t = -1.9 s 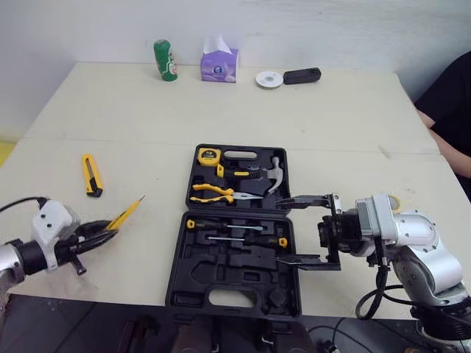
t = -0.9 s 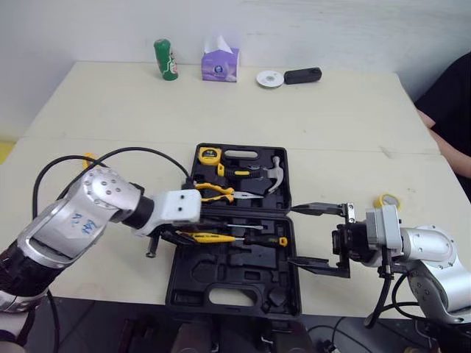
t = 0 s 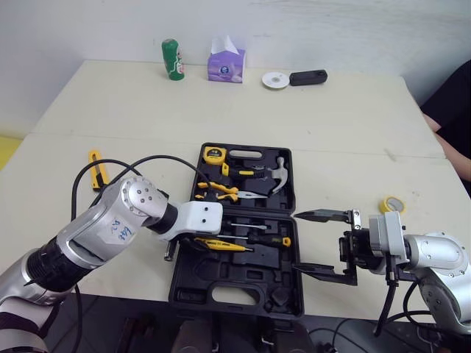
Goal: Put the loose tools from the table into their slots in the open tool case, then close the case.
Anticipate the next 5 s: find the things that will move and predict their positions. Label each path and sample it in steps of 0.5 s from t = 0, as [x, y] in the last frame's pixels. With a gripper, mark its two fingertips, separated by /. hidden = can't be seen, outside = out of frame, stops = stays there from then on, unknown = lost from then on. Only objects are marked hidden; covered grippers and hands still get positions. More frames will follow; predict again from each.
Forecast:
yellow utility knife: [99, 171] [99, 171] [99, 171] [99, 171] [100, 171] [100, 171] [102, 171] [100, 172] [98, 173] [95, 174] [91, 177]
left gripper: [211, 242]/[210, 251] [212, 241]/[210, 250] [220, 233]/[218, 254] [219, 220]/[218, 247] [217, 223]/[217, 239] [222, 237]/[220, 242] [222, 239]/[220, 244] [199, 219]/[199, 227] [117, 202]/[133, 211] [16, 200]/[50, 208] [6, 204]/[32, 210]
right gripper: [293, 215]/[291, 265] [291, 215]/[289, 265] [290, 212]/[286, 264] [291, 211]/[288, 261] [295, 213]/[293, 262] [296, 215]/[294, 265] [296, 215]/[294, 265] [328, 203]/[318, 246] [399, 204]/[378, 234] [467, 216]/[436, 233] [456, 207]/[419, 223]

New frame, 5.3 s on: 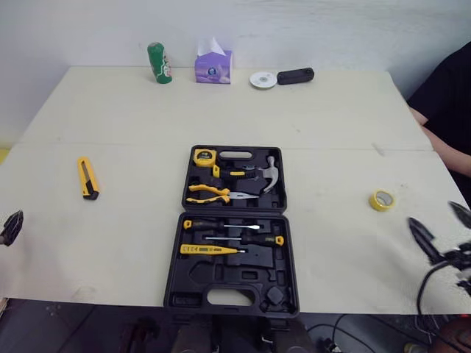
yellow utility knife: [88, 178] [95, 174] [96, 172] [96, 171] [96, 170] [92, 172] [92, 165] [114, 131] [186, 175] [225, 234] [234, 261]
yellow tape roll: [382, 200] [390, 206] hidden hidden hidden hidden hidden hidden [391, 207] stops
left gripper: [0, 206]/[21, 211] [44, 193]/[80, 187] [60, 182]/[95, 179] [76, 171]/[110, 171] [82, 164]/[116, 166] [84, 168]/[109, 169] [89, 164]/[103, 165] [114, 127]/[122, 131] [187, 168]/[189, 183] [225, 225]/[224, 245] [234, 254]/[232, 271]
right gripper: [449, 201]/[409, 218] [346, 162]/[322, 196] [324, 161]/[304, 201] [302, 160]/[286, 206] [293, 158]/[277, 205] [292, 160]/[276, 206] [292, 165]/[276, 210] [300, 177]/[285, 222] [316, 198]/[307, 244] [320, 228]/[316, 276] [314, 239]/[311, 289]

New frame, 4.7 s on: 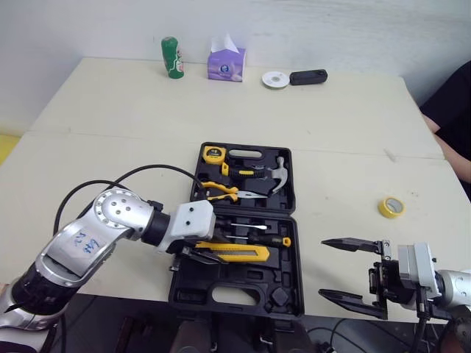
yellow utility knife: [229, 252] [238, 266] [241, 272] [238, 273] stops
left gripper: [228, 245]/[227, 263] [238, 261]/[236, 277] [242, 267]/[240, 283] [240, 260]/[238, 284] [239, 259]/[237, 283] [239, 264]/[237, 280] [239, 270]/[237, 276] [241, 274]/[239, 279] [243, 273]/[241, 278] [230, 257]/[229, 266] [144, 206]/[156, 227]
right gripper: [321, 242]/[319, 291] [309, 237]/[307, 287] [303, 233]/[300, 284] [301, 221]/[295, 271] [303, 218]/[297, 268] [308, 225]/[304, 276] [312, 232]/[311, 283] [314, 234]/[312, 283] [319, 233]/[315, 279] [343, 229]/[332, 270] [416, 226]/[386, 255]

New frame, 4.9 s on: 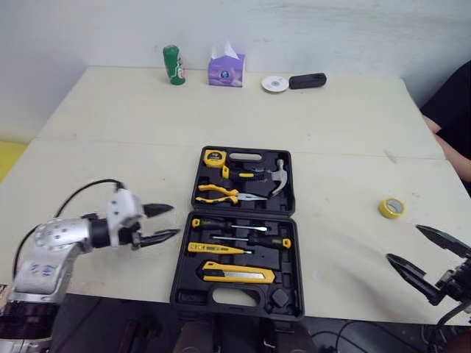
yellow tape roll: [392, 208] [391, 207] [388, 205] [386, 202] [386, 201] [388, 201] [388, 201] [386, 200] [387, 199] [383, 200] [336, 226]
left gripper: [174, 207]/[180, 231] [27, 202]/[63, 213] [59, 186]/[92, 201] [134, 163]/[158, 188] [204, 160]/[218, 196] [230, 168]/[241, 207] [234, 170]/[244, 209] [232, 173]/[242, 212] [232, 175]/[242, 214] [237, 177]/[244, 220] [231, 199]/[229, 250]
right gripper: [416, 226]/[386, 255] outside outside [436, 196]/[408, 222] [423, 191]/[408, 219] [409, 185]/[404, 214] [400, 188]/[396, 216] [391, 194]/[388, 222] [387, 197]/[382, 223] [383, 199]/[381, 212] [337, 227]/[338, 239]

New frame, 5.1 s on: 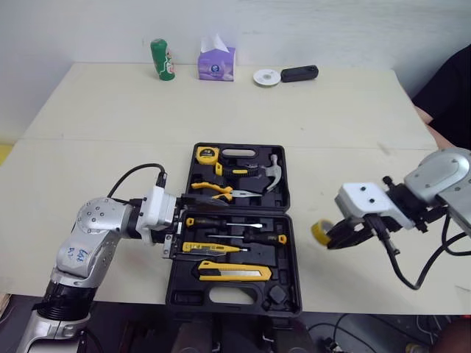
yellow voltage tester pen: [214, 248] [214, 248] [215, 248] [216, 248] [218, 250] [220, 253] stops
yellow utility knife: [233, 271] [233, 271] [234, 272] [235, 272] [238, 274] [241, 276] stops
yellow tape roll: [325, 232] [279, 285] [281, 287] [282, 289] [287, 291] [291, 292] stops
black plastic tool case: [236, 229] [236, 229] [237, 229] [237, 229] [240, 231] [243, 232] stops
left gripper: [229, 204]/[225, 257] [226, 221]/[219, 268] [225, 224]/[219, 272] [224, 226]/[219, 275] [224, 227]/[219, 276] [224, 227]/[217, 274] [220, 226]/[216, 273] [214, 224]/[213, 271] [208, 221]/[208, 270] [219, 227]/[212, 274] [207, 233]/[204, 282]
right gripper: [326, 234]/[327, 247] [282, 286]/[286, 301] [283, 287]/[288, 302] [285, 289]/[290, 303] [289, 290]/[294, 304] [294, 291]/[299, 305] [291, 290]/[301, 308] [288, 289]/[308, 316] [278, 263]/[287, 296] [277, 286]/[280, 293] [277, 293]/[280, 299]

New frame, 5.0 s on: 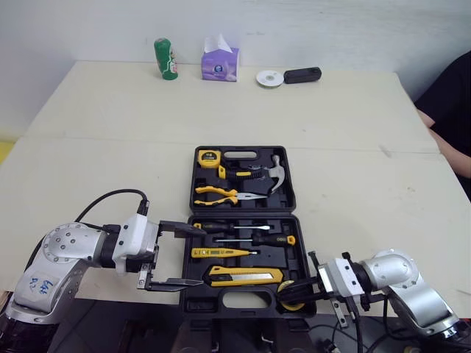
yellow voltage tester pen: [223, 253] [219, 254] [222, 252] [226, 253] [226, 249] [227, 235] [228, 228] stops
yellow utility knife: [244, 276] [240, 277] [244, 275] [247, 275] [247, 271] [247, 257] [246, 249] stops
yellow tape roll: [292, 295] [288, 295] [291, 293] [296, 295] [294, 291] [291, 278] [290, 270] stops
black plastic tool case: [246, 232] [241, 235] [244, 232] [249, 232] [249, 229] [249, 218] [249, 213] [247, 211] stops
left gripper: [207, 233]/[204, 282] [202, 234]/[201, 279] [158, 201]/[170, 234] [172, 212]/[173, 217] [195, 210]/[192, 216] [200, 198]/[198, 205] [201, 193]/[199, 199] [169, 166]/[181, 178] [165, 153]/[179, 166] [195, 162]/[197, 169] [202, 165]/[202, 172]
right gripper: [277, 293]/[280, 299] [273, 292]/[275, 298] [284, 251]/[285, 259] [319, 213]/[319, 217] [298, 211]/[300, 216] [298, 203]/[300, 209] [298, 199]/[300, 205] [326, 183]/[316, 201] [329, 173]/[317, 192] [302, 171]/[301, 181] [293, 172]/[294, 179]

